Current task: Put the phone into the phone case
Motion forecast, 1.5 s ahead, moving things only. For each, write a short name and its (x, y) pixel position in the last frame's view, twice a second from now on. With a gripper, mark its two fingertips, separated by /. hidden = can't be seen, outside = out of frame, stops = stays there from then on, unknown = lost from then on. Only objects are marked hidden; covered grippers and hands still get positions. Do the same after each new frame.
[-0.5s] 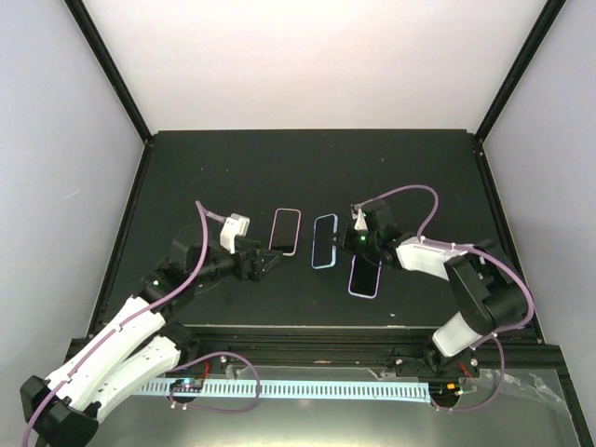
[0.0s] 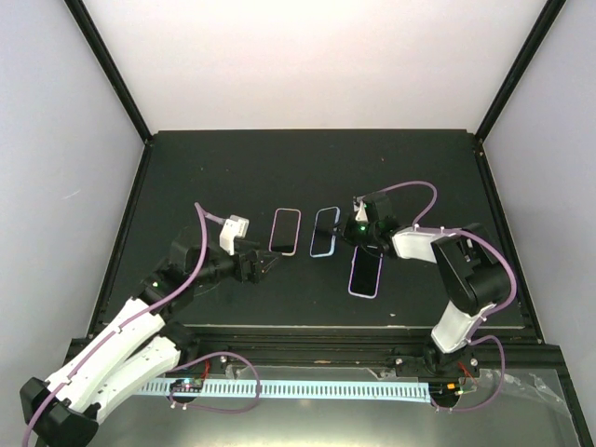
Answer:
left gripper: (281, 252)/(280, 257) (273, 245)/(272, 250) (258, 231)/(255, 238) (245, 227)/(243, 234)
right gripper: (332, 226)/(332, 233) (345, 222)/(347, 231) (363, 221)/(366, 230) (379, 226)/(381, 234)

